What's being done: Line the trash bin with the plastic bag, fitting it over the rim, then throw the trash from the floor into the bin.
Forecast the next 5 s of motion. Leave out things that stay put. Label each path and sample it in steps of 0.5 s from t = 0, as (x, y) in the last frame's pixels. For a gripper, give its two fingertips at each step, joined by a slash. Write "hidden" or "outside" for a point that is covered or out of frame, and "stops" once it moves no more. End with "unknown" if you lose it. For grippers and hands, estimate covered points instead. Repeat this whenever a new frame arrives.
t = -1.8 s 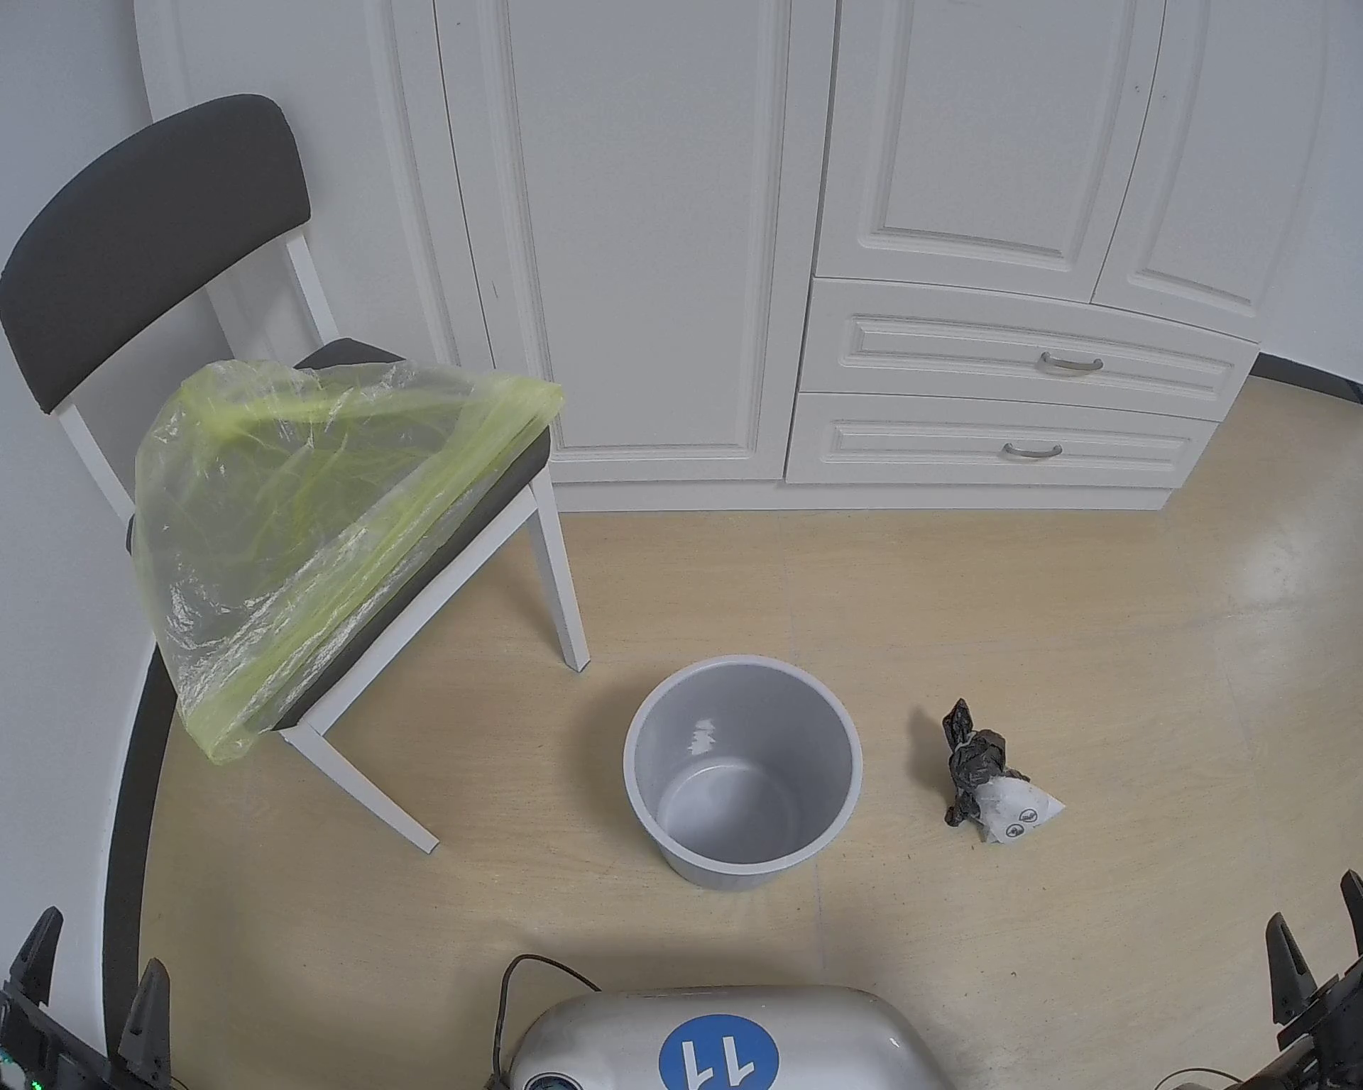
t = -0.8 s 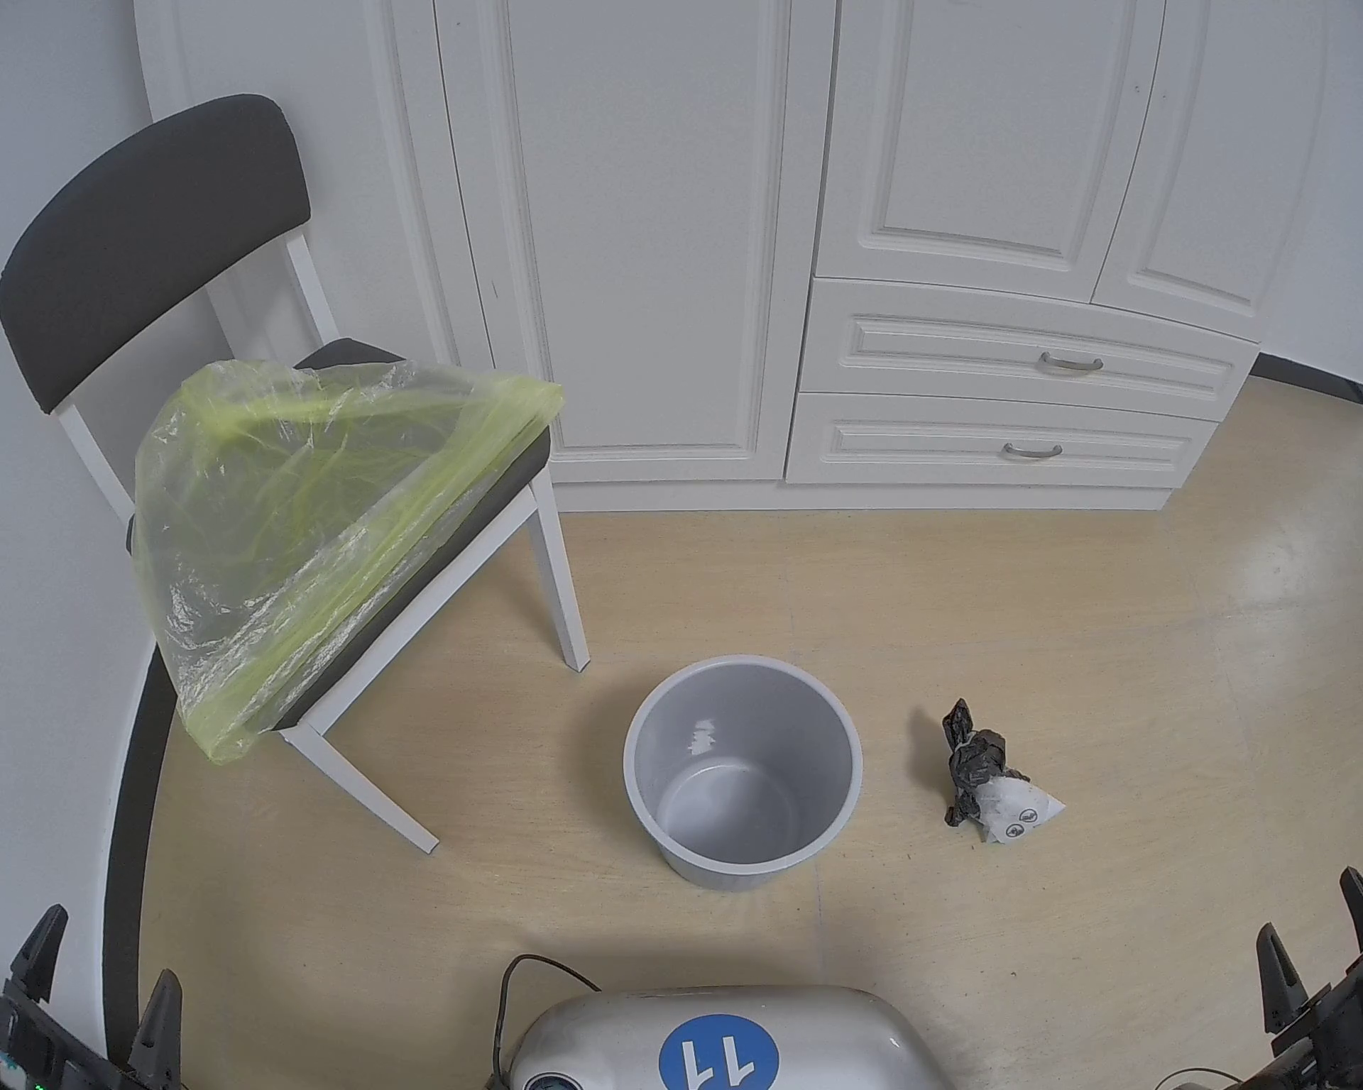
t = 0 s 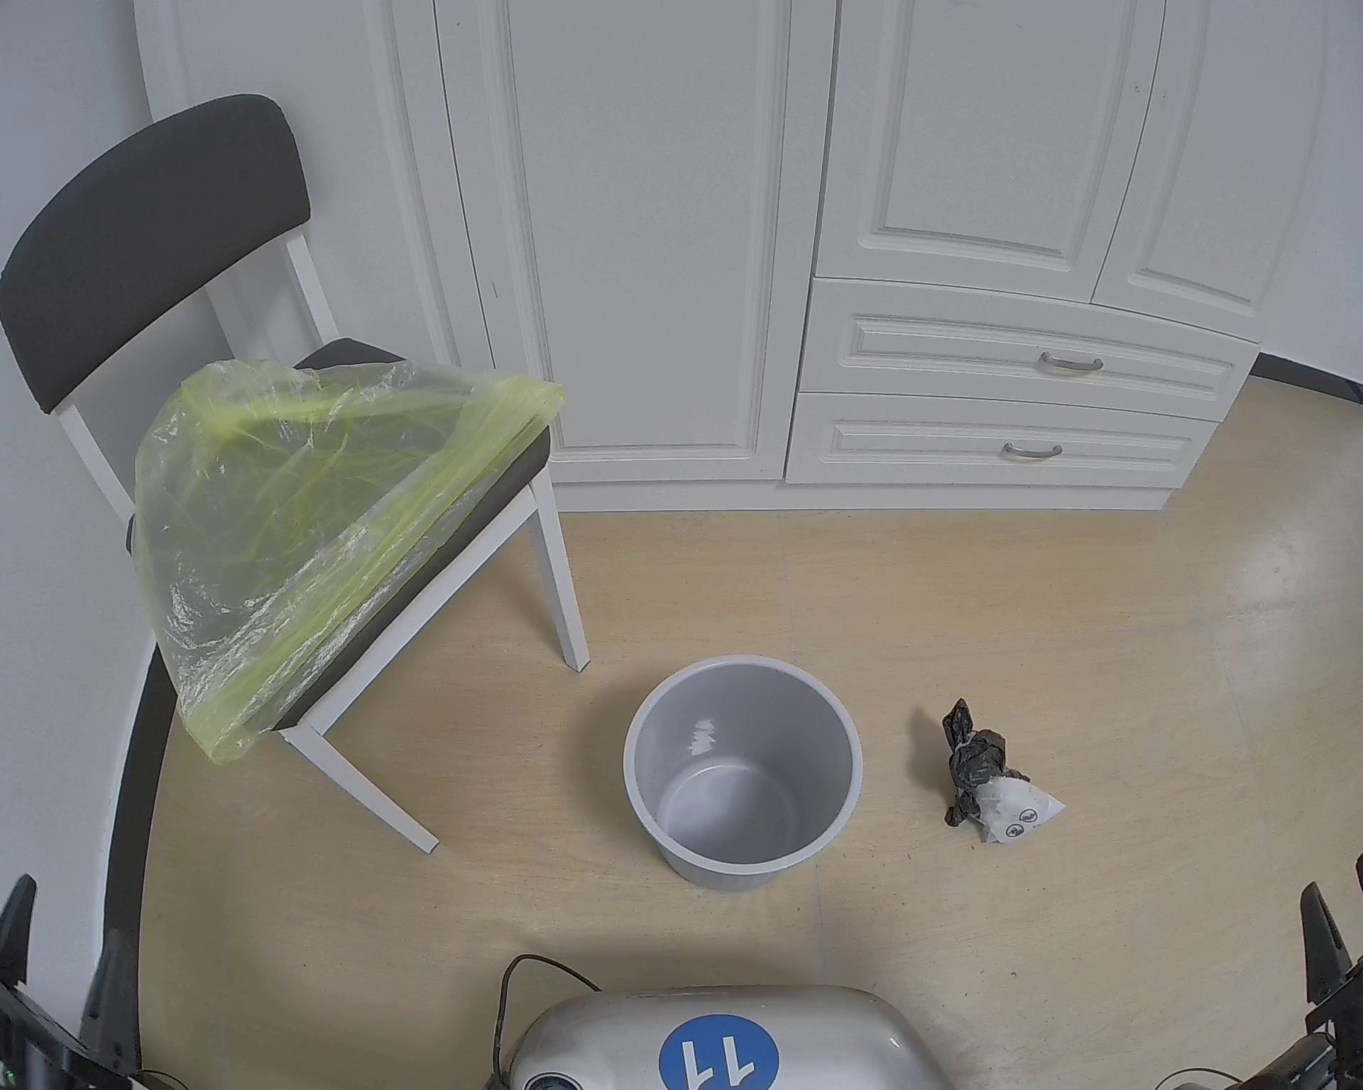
yellow plastic bag: (311, 519) (311, 519) (311, 519) (311, 519) (311, 519) (311, 519) (311, 516) (311, 512) (312, 507) (334, 498) (437, 525)
robot's left gripper: (35, 886)/(122, 939) outside/(11, 797) (11, 611)/(107, 618) (119, 725)/(216, 760) (139, 706)/(234, 736) (134, 685)/(228, 704) (123, 672)/(216, 688) (119, 648)/(211, 659) (162, 654)/(169, 655) (243, 585)/(249, 587) (435, 417)/(443, 420)
robot's right gripper: (1310, 889)/(1362, 859) outside outside (1293, 599)/(1362, 614) (1277, 617)/(1348, 628) (1272, 617)/(1344, 628) (1273, 616)/(1345, 627) (1274, 606)/(1345, 618) (1265, 620)/(1339, 623) (1216, 655)/(1295, 631) (1176, 673)/(1254, 645)

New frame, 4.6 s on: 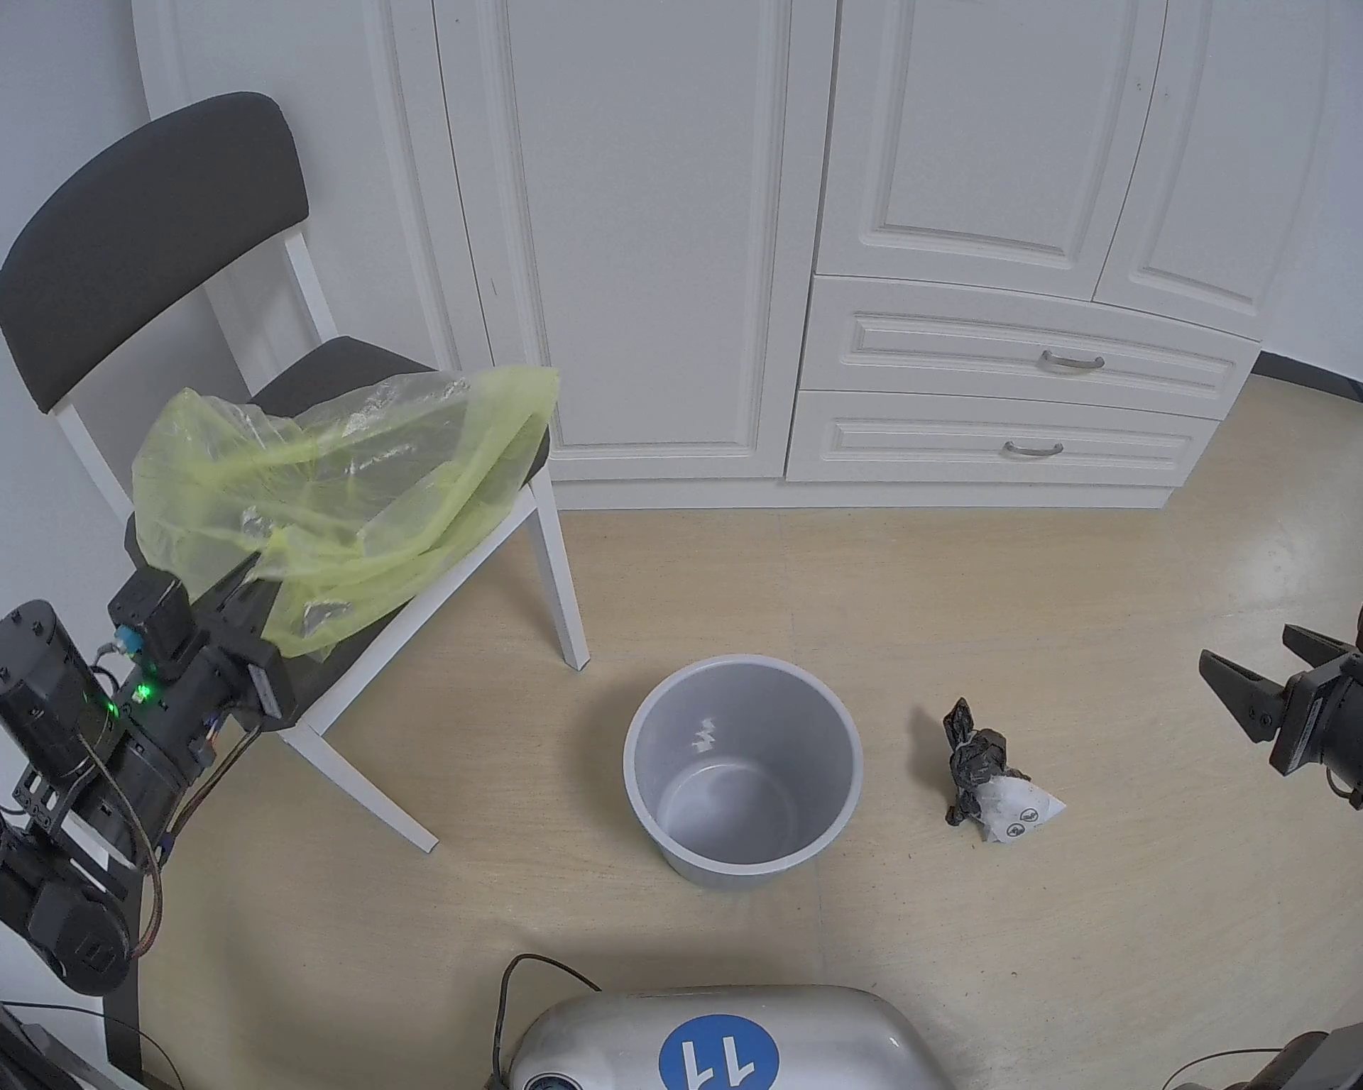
yellow plastic bag: (341, 496) (461, 532) (574, 630) (650, 784) (669, 858) (669, 896) (614, 910) (597, 926) (613, 948) (673, 948) (747, 885)
robot's left gripper: (273, 555)/(279, 557) (447, 410)/(456, 413) (536, 656)/(546, 671) (553, 841)/(562, 862) (527, 982)/(534, 1005) (470, 961)/(477, 987) (272, 1054)/(276, 1087) outside outside outside (537, 813)/(541, 838)
robot's right gripper: (1207, 658)/(1285, 633) (1172, 654)/(1250, 628) (1119, 632)/(1199, 598) (1079, 676)/(1162, 628) (1044, 694)/(1130, 642) (1021, 727)/(1110, 673) (1016, 753)/(1058, 715) (1039, 736)/(1074, 709) (1045, 762)/(1079, 717) (1083, 742)/(1084, 739) (1140, 642)/(1142, 640)

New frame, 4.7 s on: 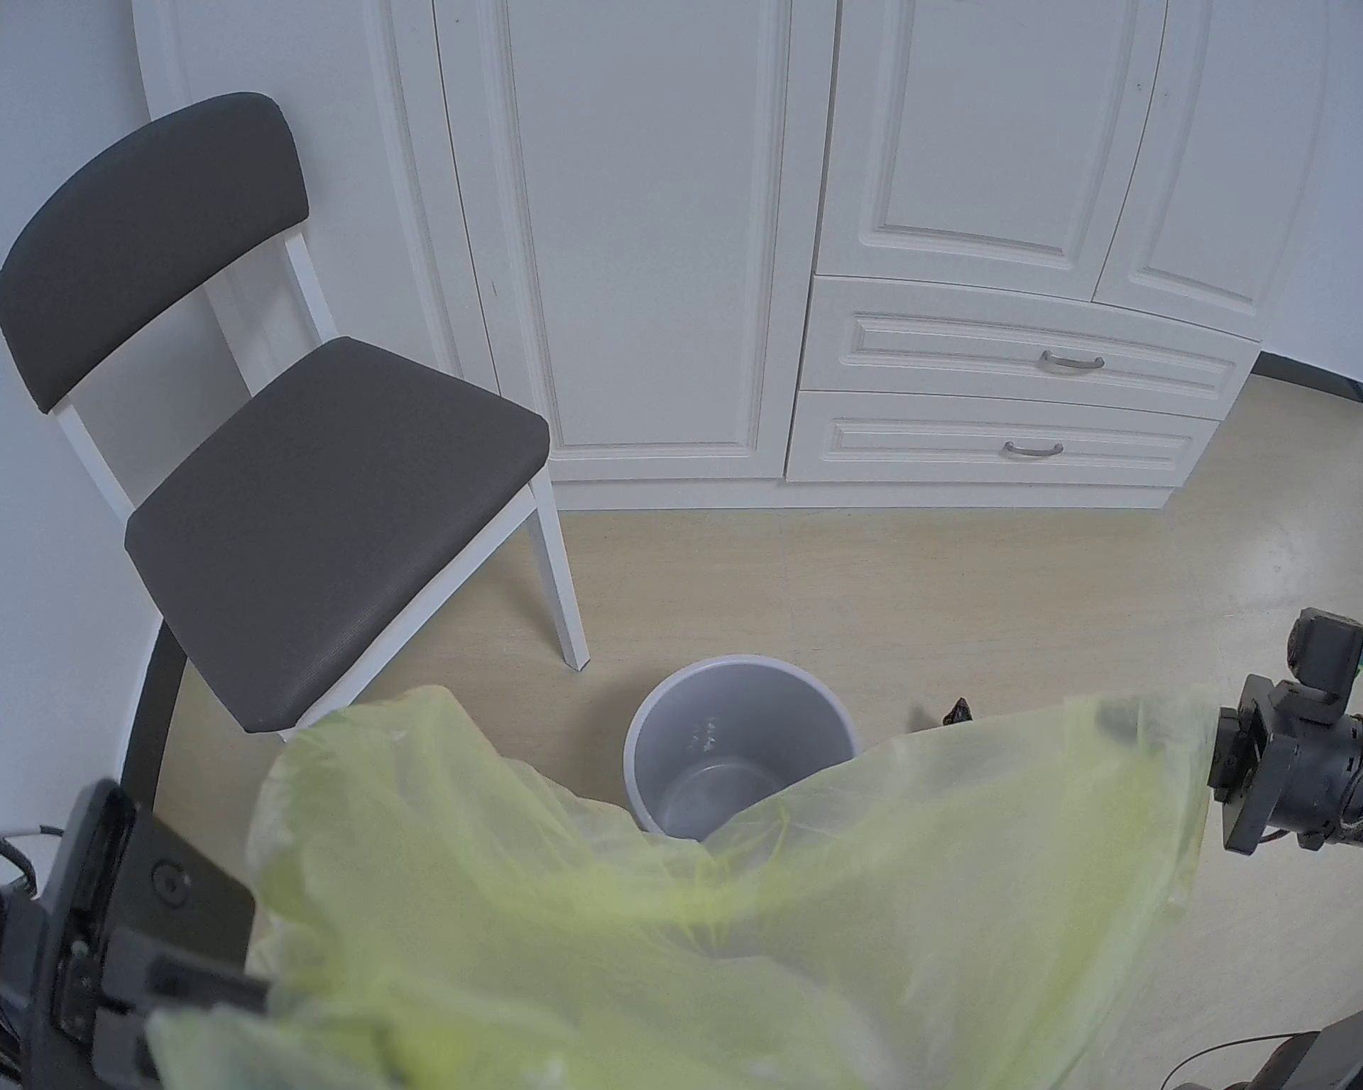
yellow plastic bag: (707, 941) (773, 848) (840, 754) (877, 716) (878, 760) (900, 799) (890, 732) (805, 639) (771, 715) (758, 749) (757, 755)
robot's left gripper: (365, 1076)/outside (612, 735)/(620, 752) (630, 608)/(641, 612) (580, 556)/(590, 560) (583, 567)/(594, 571) (663, 708)/(675, 717) (764, 592)/(775, 597) (790, 610)/(800, 613) (776, 625)/(784, 627) (772, 665)/(779, 667) (793, 675)/(799, 676)
robot's right gripper: (1104, 718)/(1105, 715) (1148, 621)/(1151, 620) (1189, 532)/(1191, 533) (1237, 573)/(1239, 571) (1239, 626)/(1241, 622) (1173, 676)/(1176, 670) (992, 501)/(997, 497) (798, 623)/(805, 620) (832, 638)/(837, 638) (837, 661)/(842, 661) (853, 655)/(857, 656)

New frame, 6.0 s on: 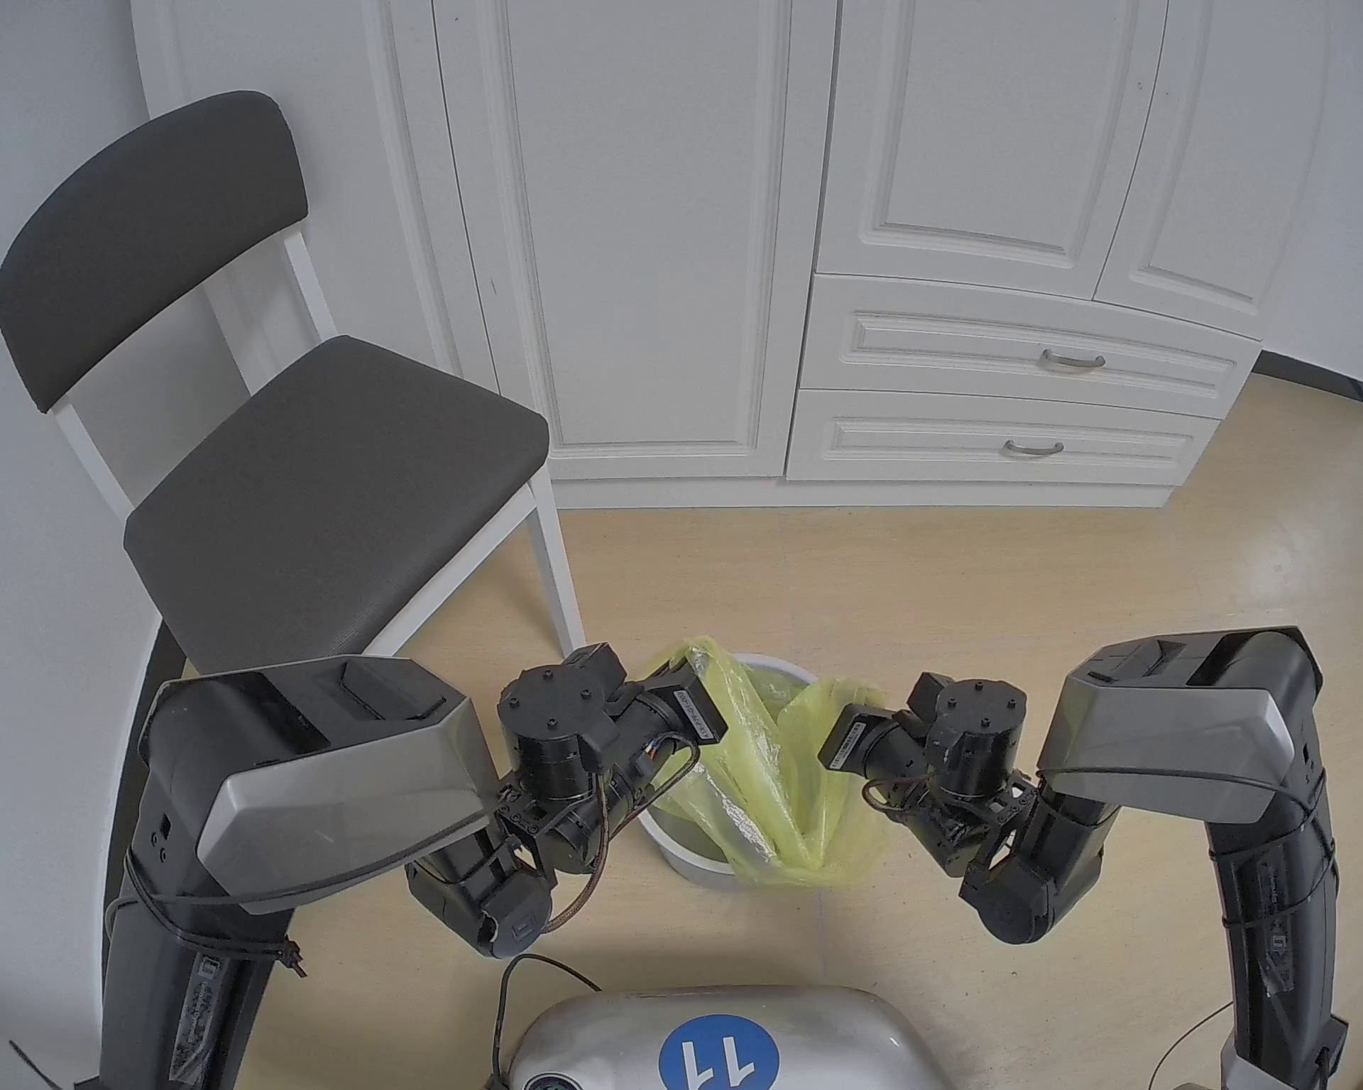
yellow plastic bag: (754, 766) (754, 784) (770, 788) (794, 780) (792, 786) (791, 789) (788, 782) (784, 779) (775, 781) (782, 773) (764, 784)
robot's left gripper: (699, 649)/(704, 648) (701, 667)/(706, 666) (778, 668)/(783, 668) (820, 676)/(825, 677) (803, 692)/(807, 693) (817, 705)/(821, 706) (857, 693)/(861, 694) (806, 676)/(810, 677) (770, 682)/(773, 683) (726, 664)/(730, 664) (647, 677)/(651, 677)
robot's right gripper: (836, 690)/(840, 690) (811, 749)/(816, 750) (838, 712)/(843, 713) (858, 683)/(862, 684) (858, 686)/(862, 687) (858, 692)/(862, 693) (871, 675)/(875, 677) (863, 683)/(867, 684) (862, 698)/(866, 699) (887, 661)/(891, 662) (895, 606)/(899, 608)

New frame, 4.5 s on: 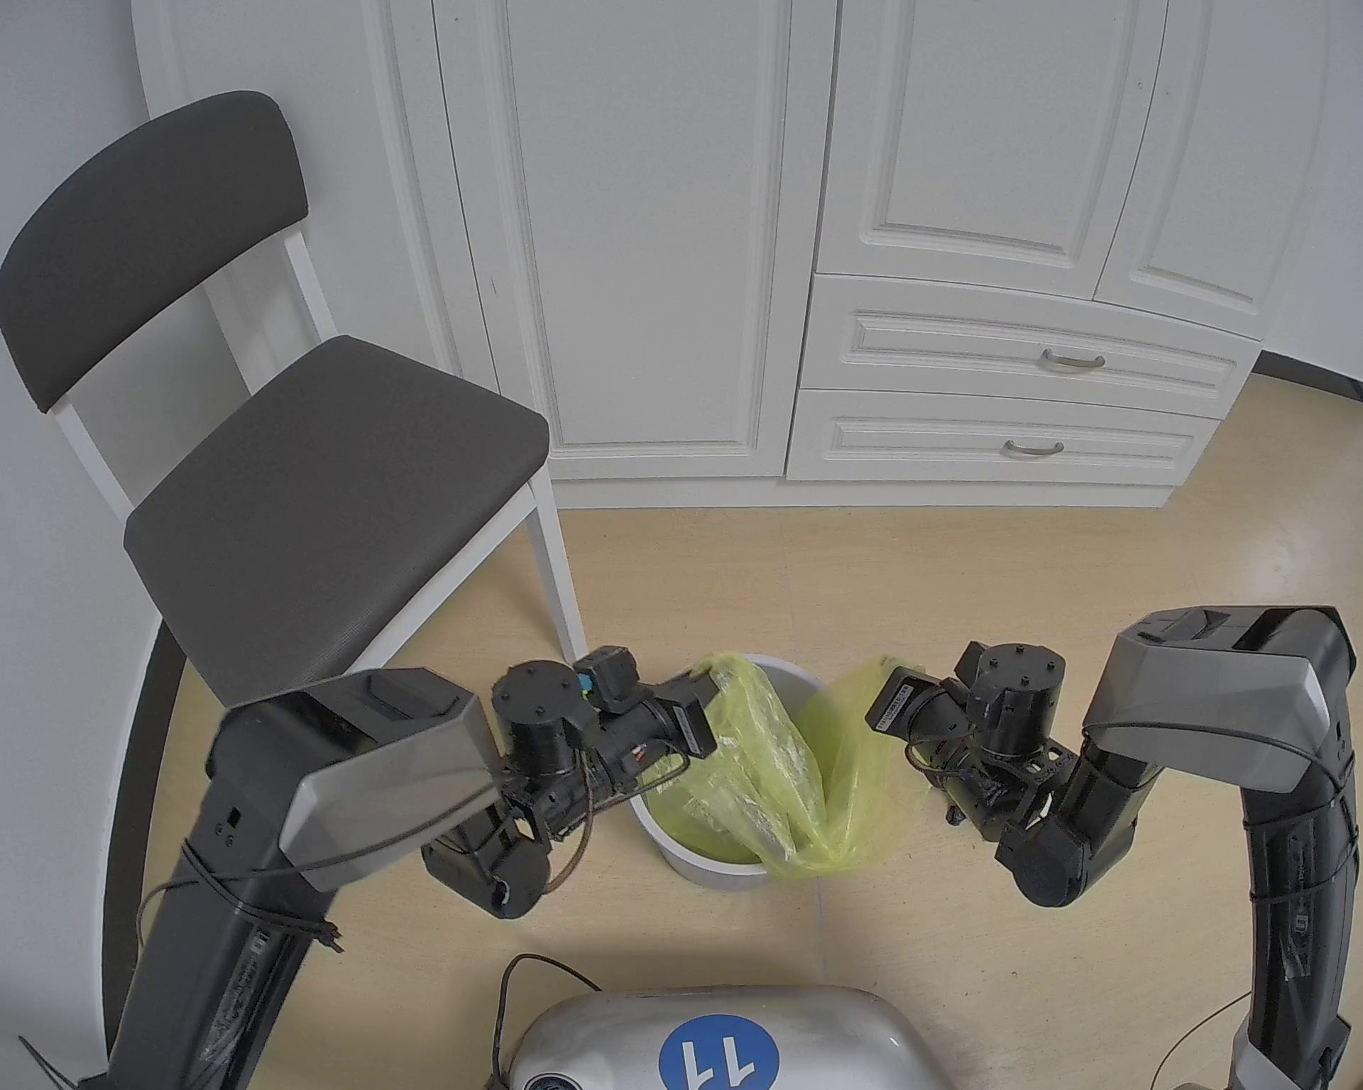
yellow plastic bag: (782, 773) (764, 784) (747, 796) (735, 807) (742, 818) (739, 822) (738, 822) (735, 821) (728, 820) (731, 819) (745, 817)
robot's left gripper: (726, 664)/(730, 664) (647, 677)/(651, 677) (605, 705)/(610, 705) (559, 754)/(564, 754) (559, 792)/(563, 792) (566, 792)/(570, 793) (542, 770)/(547, 771) (551, 792)/(555, 793) (562, 766)/(566, 767) (565, 753)/(569, 754) (571, 750)/(576, 751)
robot's right gripper: (887, 661)/(891, 662) (895, 606)/(899, 608) (889, 717)/(893, 719) (924, 776)/(928, 777) (934, 813)/(939, 813) (915, 844)/(920, 844) (929, 847)/(933, 846) (925, 854)/(930, 853) (898, 827)/(903, 827) (865, 823)/(942, 812) (887, 827)/(938, 799)

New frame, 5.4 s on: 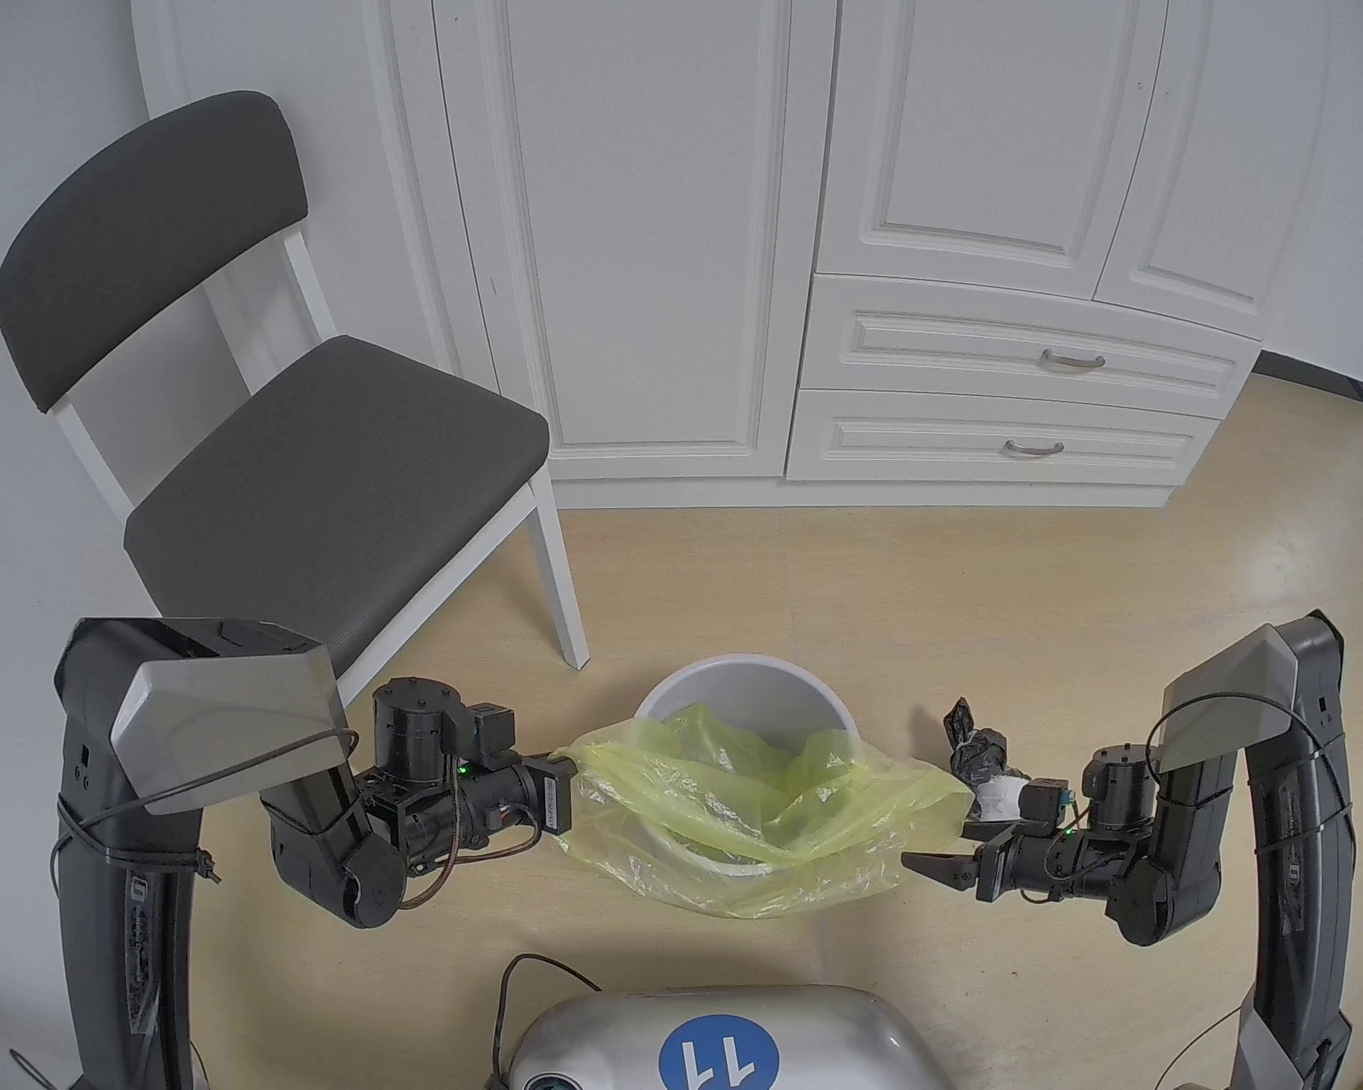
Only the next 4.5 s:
robot's left gripper: (577, 757)/(582, 759) (588, 771)/(593, 773) (585, 772)/(589, 773) (580, 786)/(585, 788) (582, 776)/(587, 778) (584, 774)/(589, 775) (585, 769)/(590, 771) (567, 778)/(603, 791) (546, 775)/(629, 805) (546, 777)/(629, 807)
robot's right gripper: (906, 861)/(955, 833) (904, 824)/(961, 804) (895, 816)/(960, 793) (907, 833)/(972, 789) (884, 803)/(956, 754) (847, 718)/(937, 705) (780, 803)/(876, 745) (767, 866)/(849, 783) (774, 864)/(849, 788) (799, 806)/(803, 803)

